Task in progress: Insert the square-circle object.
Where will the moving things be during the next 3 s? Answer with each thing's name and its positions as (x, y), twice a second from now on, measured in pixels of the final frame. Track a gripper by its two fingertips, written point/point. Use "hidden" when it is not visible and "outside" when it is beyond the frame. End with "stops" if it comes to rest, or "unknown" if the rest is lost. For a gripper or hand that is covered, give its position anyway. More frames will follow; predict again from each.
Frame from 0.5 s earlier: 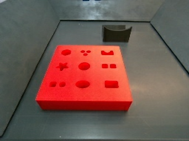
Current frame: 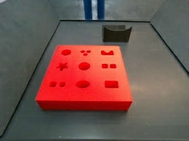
blue two-pronged peg: (94, 5) (77, 30) (60, 55) (47, 63) (47, 69) (48, 72) (52, 77)
gripper: outside (103, 35)/(84, 36) (70, 62)/(52, 64) (57, 64)/(41, 65) (56, 69)/(41, 70) (59, 75)/(45, 75) (61, 81)/(48, 80)

